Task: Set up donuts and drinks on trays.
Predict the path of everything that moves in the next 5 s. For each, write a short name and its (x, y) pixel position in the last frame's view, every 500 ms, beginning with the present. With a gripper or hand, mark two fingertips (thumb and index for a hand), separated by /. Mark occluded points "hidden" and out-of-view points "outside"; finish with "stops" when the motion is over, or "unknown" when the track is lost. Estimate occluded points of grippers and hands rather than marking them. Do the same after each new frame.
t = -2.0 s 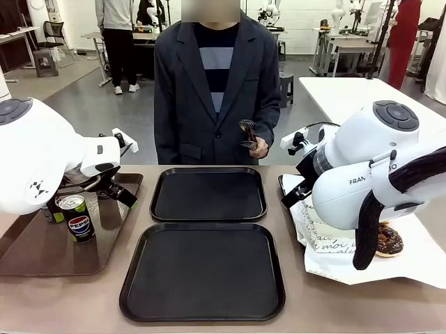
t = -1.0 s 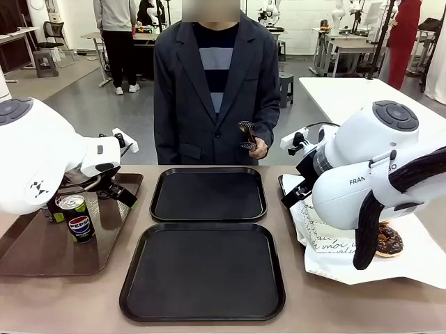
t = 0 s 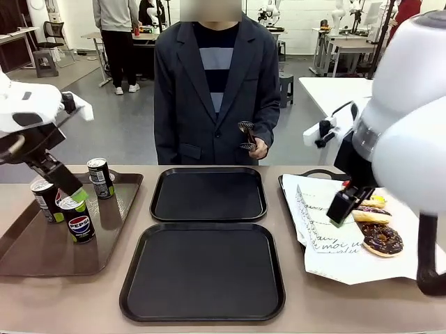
red glazed donut: (358, 189) (358, 189) (358, 189) (358, 189) (358, 189) (357, 175) (357, 161) (349, 146) (340, 141) (264, 134) (217, 143)
white paper holder with script: (318, 191) (318, 191) (318, 191) (318, 191) (318, 191) (318, 191) (318, 191) (318, 191) (300, 184) (232, 167) (206, 160)
metal tongs: (249, 137) (249, 138) (250, 140) (311, 141) (371, 143) (368, 144) (365, 146) (351, 144) (340, 141) (279, 138) (243, 140)
hand on the left: outside outside outside outside outside outside outside (300, 179)/(293, 187) (286, 168)/(288, 184) (218, 152)/(219, 166) (191, 145)/(192, 156)
hand on the right: (254, 139)/(249, 152) (255, 140)/(250, 153) (257, 141)/(253, 155) (310, 138)/(317, 148) (364, 136)/(380, 141) (363, 137)/(379, 145) (362, 138)/(377, 148) (346, 138)/(360, 148) (335, 138)/(346, 148) (287, 135)/(291, 146) (258, 134)/(258, 143)
robot's left gripper: (80, 199)/(58, 180) (48, 162)/(41, 176) outside outside outside outside outside outside outside (42, 149)/(10, 164) (71, 192)/(32, 191)
robot's right gripper: (364, 198)/(337, 223) (415, 196)/(400, 190) outside outside stops

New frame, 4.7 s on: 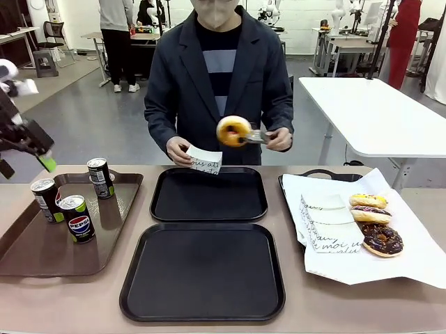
black Pepsi can: (77, 219) (77, 219) (77, 219) (77, 219) (77, 219) (77, 220) (71, 211) (59, 197) (48, 182) (65, 181) (98, 179)
red glazed donut: (233, 131) (206, 151) (224, 173) (236, 193) (238, 197) stops
yellow glazed donut: (367, 202) (367, 202) (367, 202) (367, 202) (367, 202) (367, 202) (367, 202) (367, 202) (367, 202) (364, 201) (356, 184)
white paper holder with script: (204, 160) (207, 159) (226, 182) (236, 200) (238, 203) stops
metal tongs: (255, 137) (235, 141) (279, 120) (282, 117) (274, 118) (262, 120) (288, 132) (337, 151) (387, 169) (383, 178) (370, 166)
hand on the left: (190, 145)/(192, 159) (191, 145)/(193, 154) (208, 168)/(212, 180) (219, 185)/(216, 196) outside outside outside outside outside outside (213, 163)/(211, 170)
hand on the right: (268, 134)/(268, 145) (252, 134)/(252, 143) (284, 130)/(272, 140) (286, 129)/(274, 138) (278, 131)/(265, 139) (267, 134)/(253, 140) (290, 139)/(284, 145) (335, 147)/(343, 150) (380, 154)/(403, 156) (382, 165)/(401, 171) (366, 157)/(382, 162)
robot's left gripper: (52, 170)/(14, 177) (79, 196)/(41, 194) (77, 196)/(40, 194) (89, 202)/(51, 202) (88, 209)/(51, 211) (91, 211)/(55, 213) (92, 219)/(68, 220) (87, 216)/(74, 216) (67, 181)/(40, 182) (68, 181)/(41, 181) (140, 174)/(118, 172)

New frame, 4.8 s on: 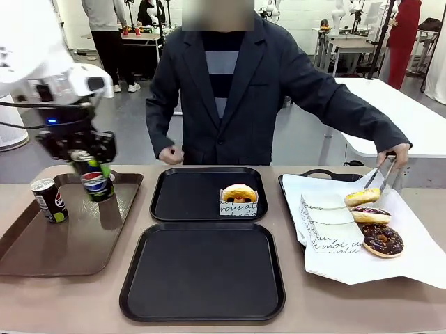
black Pepsi can: (92, 175) (107, 185) (89, 198) (61, 206) (61, 207) (121, 204) (154, 196) (97, 211) (68, 220) (85, 217) (123, 186)
yellow glazed donut: (362, 198) (347, 162) (334, 135) (298, 121) (240, 114) (198, 136) (215, 157) (230, 170) (239, 178) stops
white paper holder with script: (323, 205) (323, 205) (320, 201) (256, 175) (191, 151) (197, 151) (216, 165) (230, 176) (239, 183) stops
metal tongs: (381, 175) (352, 154) (331, 137) (305, 128) (263, 125) (225, 131) (244, 115) (265, 110) (272, 107) (259, 109) (259, 111)
hand on the left: (180, 152)/(181, 159) (261, 180)/(256, 187) (308, 193)/(300, 201) (245, 164)/(243, 175) (179, 136)/(178, 150) (182, 136)/(182, 148) (199, 152)/(201, 161) (199, 152)/(199, 161) (199, 151)/(197, 160) outside outside
hand on the right: (378, 164)/(397, 167) (347, 146)/(360, 155) (324, 134)/(334, 144) (307, 127)/(310, 138) (272, 124)/(272, 134) (244, 125)/(240, 134) (259, 118)/(261, 128) (276, 117)/(271, 127) (280, 118)/(270, 128) (267, 121)/(256, 130) (266, 122)/(256, 132)
robot's left gripper: (109, 174)/(86, 173) (164, 180)/(144, 178) (90, 201)/(68, 198) (76, 206)/(53, 202) (77, 207)/(54, 203) (130, 205)/(110, 200) (164, 197)/(146, 193) (125, 215)/(107, 208) (81, 223)/(62, 215) (89, 224)/(71, 216) (129, 194)/(111, 187)

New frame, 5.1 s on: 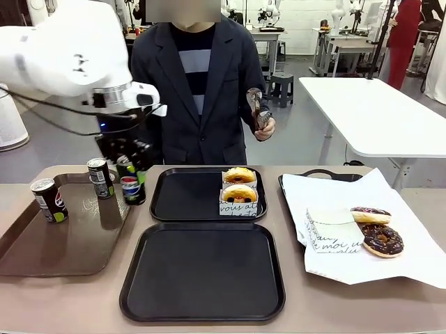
black Pepsi can: (131, 180) (162, 173) (172, 189) stops
chocolate sprinkled donut: (371, 215) (371, 215) (371, 215) (368, 216) (363, 211) (344, 183) (325, 156) (314, 137) (315, 132) (315, 126) (288, 111)
white paper holder with script: (330, 221) (330, 221) (330, 221) (328, 221) (328, 221) (328, 221) (328, 221) (328, 221) (328, 221) (315, 203) (253, 143)
metal tongs: (259, 111) (279, 127) (364, 157) (374, 176) (376, 188) (351, 170) (326, 152) (311, 139) (311, 136) (311, 131) (291, 121)
hand on the left: outside outside outside outside outside outside outside (239, 150)/(238, 157) (310, 212)/(302, 219) (300, 198)/(294, 205) (236, 131)/(238, 144)
hand on the right: (266, 122)/(256, 132) (286, 128)/(286, 142) (359, 148)/(381, 154) (369, 166)/(390, 171) (372, 177)/(390, 182) (345, 162)/(360, 169) (318, 147)/(329, 157) (303, 138)/(310, 149) (303, 136)/(307, 148) (305, 132)/(306, 144) (295, 127)/(289, 137)
robot's left gripper: (139, 185)/(122, 179) (172, 174)/(156, 169) (183, 191)/(167, 185) (186, 193)/(165, 185) (185, 186)/(158, 174) (169, 197)/(139, 183) (141, 218)/(110, 205) (148, 214)/(117, 200) (76, 197)/(40, 186) (22, 198)/outside (25, 198)/outside

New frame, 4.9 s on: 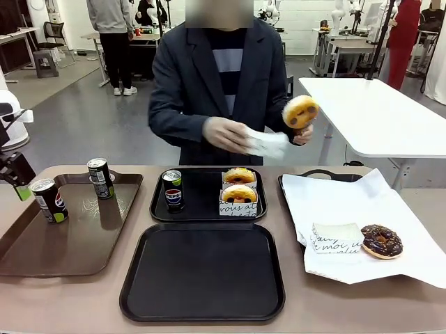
chocolate sprinkled donut: (300, 112) (239, 109) (210, 123) (208, 128) (228, 164) (249, 247) (248, 277) stops
white paper holder with script: (266, 143) (201, 143) (204, 141) (209, 138) (228, 180) (246, 258) (247, 284) stops
metal tongs: (299, 122) (259, 120) (236, 123) (252, 106) (279, 110) (293, 116) (293, 118) (276, 115) (259, 113) (250, 112) (250, 113)
hand on the left: (248, 131)/(251, 145) (190, 129)/(188, 143) (188, 128)/(189, 139) (192, 126)/(194, 135) (207, 159)/(207, 170) (229, 233)/(225, 250) (225, 258)/(222, 282) (194, 138)/(195, 149) (174, 163)/(169, 168) outside outside
hand on the right: (302, 128)/(295, 138) (267, 121)/(266, 131) (252, 120)/(250, 128) (263, 115)/(259, 125) (286, 121)/(277, 130) (288, 121)/(289, 134) (286, 120)/(288, 134) (283, 127)/(271, 136) (267, 126)/(255, 135) (260, 124)/(248, 133) (260, 125)/(248, 134)
robot's left gripper: (25, 198)/outside (33, 191)/outside (54, 189)/(18, 188) (61, 193)/(26, 193) (63, 201)/(29, 201) (62, 205)/(34, 205) (53, 206)/(47, 206) (53, 206)/(46, 206) (49, 207)/(49, 207) (50, 207)/(49, 207) (53, 210)/(53, 210)

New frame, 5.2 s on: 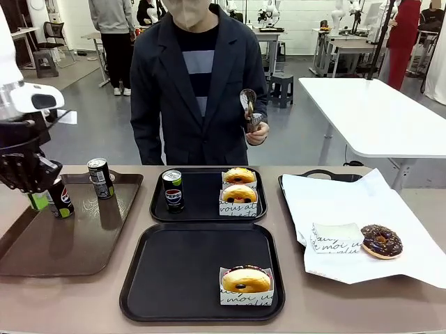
black Pepsi can: (57, 197) (57, 197) (57, 197) (57, 197) (57, 197) (57, 197) (57, 197) (57, 197) (55, 197) (48, 197) (23, 198)
chocolate sprinkled donut: (381, 241) (381, 241) (381, 241) (381, 241) (381, 241) (381, 241) (381, 242) (379, 242) (341, 210) (253, 136) (208, 116)
white paper holder with script: (337, 238) (337, 238) (337, 238) (337, 237) (317, 204) (253, 144) (198, 127) (195, 127) (198, 130) (203, 133) (204, 133)
metal tongs: (251, 113) (272, 117) (294, 122) (306, 122) (317, 127) (339, 154) (363, 191) (370, 207) (342, 187) (273, 131) (237, 113)
hand on the left: outside (197, 143)/(195, 150) (253, 148)/(247, 154) (317, 209)/(309, 218) (303, 202)/(298, 214) (235, 140)/(237, 152) (182, 120)/(186, 130) (179, 119)/(183, 130) (182, 121)/(185, 133) (187, 122)/(191, 133) (188, 121)/(192, 132)
hand on the right: (261, 126)/(248, 134) (279, 129)/(266, 138) (287, 122)/(287, 139) (296, 122)/(297, 137) (304, 125)/(308, 140) (323, 143)/(331, 156) (346, 170)/(358, 179) (354, 185)/(365, 192) (338, 172)/(344, 177) (289, 127)/(288, 135) (259, 110)/(257, 120)
robot's left gripper: (44, 207)/(43, 207) (38, 206)/(37, 206) (46, 191)/(14, 191) (52, 180)/(17, 182) (56, 177)/(20, 179) (57, 177)/(23, 179) (63, 179)/(32, 179) (66, 186)/(41, 184) (58, 188)/(51, 187) (57, 189)/(50, 188) (24, 180)/outside

